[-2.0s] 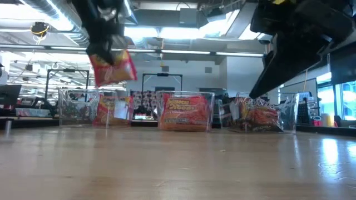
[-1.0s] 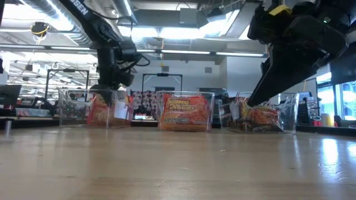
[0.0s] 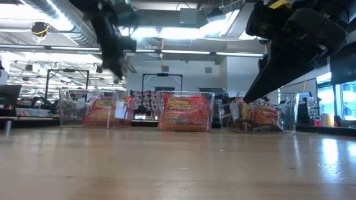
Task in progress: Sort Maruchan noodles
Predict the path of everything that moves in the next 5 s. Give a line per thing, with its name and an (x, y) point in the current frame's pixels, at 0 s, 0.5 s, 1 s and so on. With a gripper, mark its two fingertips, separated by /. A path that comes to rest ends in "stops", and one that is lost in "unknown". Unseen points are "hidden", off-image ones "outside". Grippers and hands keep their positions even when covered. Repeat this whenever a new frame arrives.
red Maruchan ramen packet: hidden hidden hidden hidden hidden (72, 145) (83, 141) (94, 137) (101, 124) (93, 80) (84, 40)
robot's left gripper: (122, 76)/(122, 80) (101, 55)/(101, 45) outside outside outside (71, 91)/(44, 91) (35, 109)/outside (60, 129)/(36, 131) (79, 123)/(60, 124) (55, 42)/(29, 21) (71, 19)/outside
robot's right gripper: (248, 99)/(245, 102) (220, 63)/(221, 77) (183, 60)/(185, 85) (132, 85)/(145, 107) (143, 106)/(155, 122) (134, 94)/(149, 120) (127, 109)/(154, 150) (109, 103)/(139, 150) (113, 110)/(130, 137) (103, 95)/(112, 112) outside/(98, 15)

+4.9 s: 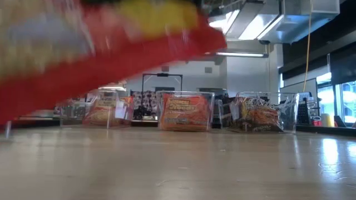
red Maruchan ramen packet: (86, 44) (76, 22) (70, 11) (90, 9) hidden hidden hidden hidden hidden hidden (179, 22)
robot's left gripper: (68, 36)/outside (68, 20)/outside (62, 3)/outside (81, 4)/outside outside outside outside outside outside outside outside
robot's right gripper: (87, 16)/(100, 34) outside outside outside outside/(249, 58) outside outside outside outside (175, 14)/(179, 37) (175, 20)/(180, 43)

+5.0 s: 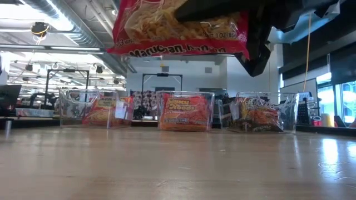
red Maruchan ramen packet: (179, 22) (178, 25) (165, 21) (130, 10) (112, 24) (112, 54) (105, 80) (108, 99) (108, 106) (106, 108) (103, 109)
robot's left gripper: outside (184, 32)/outside (180, 18)/outside (136, 3)/outside (112, 17)/(108, 8) (116, 56)/(115, 55) (107, 83)/(107, 83) (112, 99)/(112, 99) (111, 109)/(110, 109) (110, 109)/(108, 109) (109, 103)/(109, 104)
robot's right gripper: (175, 20)/(180, 43) (174, 26)/(179, 47) (171, 7)/(178, 50) outside/(229, 26) (231, 44)/(226, 78) (214, 69)/(213, 90) (212, 68)/(212, 88) stops

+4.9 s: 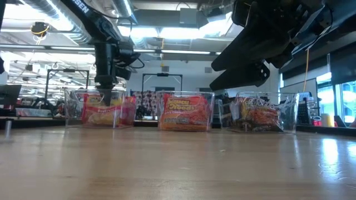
red Maruchan ramen packet: hidden hidden hidden hidden hidden hidden hidden (123, 142) (129, 141) (140, 140) (132, 139)
robot's left gripper: (109, 105)/(108, 106) (117, 82)/(117, 82) (115, 54)/(113, 44) (16, 22)/outside outside outside outside (112, 112)/(87, 112) (84, 61)/(52, 46) (96, 134)/(72, 147) (100, 133)/(76, 146)
robot's right gripper: (210, 69)/(211, 87) (211, 66)/(212, 88) (213, 8)/(210, 53) outside/(198, 46) outside/(172, 42) outside/(175, 51) outside/(175, 55) (152, 13)/(166, 63) (160, 62)/(179, 102) (156, 105)/(178, 146) (138, 88)/(158, 140)

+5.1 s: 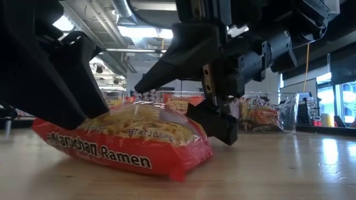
red Maruchan ramen packet: (130, 139) (140, 141) (142, 142) (132, 141) (103, 139) (93, 122) (126, 89) (101, 132) stops
robot's left gripper: (102, 132)/(80, 144) (98, 127)/(71, 140) (97, 126)/(70, 139) (98, 125)/(72, 137) (92, 80)/(63, 75) (80, 18)/outside (104, 26)/(86, 0) (96, 83)/(75, 64) (79, 65)/(47, 40) (84, 114)/(53, 100) (74, 126)/(28, 128)
robot's right gripper: (133, 81)/(153, 136) (170, 86)/(190, 119) (160, 109)/(181, 146) (133, 101)/(156, 150) (126, 99)/(131, 110) (117, 81)/(117, 81) (124, 39)/(124, 39) (131, 49)/(131, 49) (185, 75)/(185, 75) (166, 93)/(181, 100) (145, 110)/(172, 131)

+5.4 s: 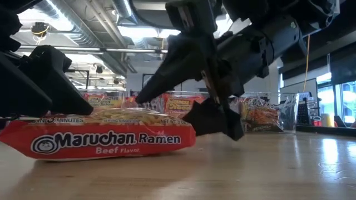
red Maruchan ramen packet: (97, 134) (87, 131) (77, 128) (69, 101) (61, 66) (59, 41) (60, 22) (61, 3) (54, 1) (50, 0) hidden
robot's left gripper: (72, 126)/(23, 131) (70, 126)/(15, 131) (74, 109)/(11, 110) (33, 52)/outside outside outside outside (70, 0)/outside outside outside outside
robot's right gripper: (136, 104)/(160, 139) (89, 104)/(120, 146) (89, 106)/(108, 132) (91, 107)/(100, 119) (62, 54)/(73, 65) (92, 1)/(105, 12) outside outside outside outside outside

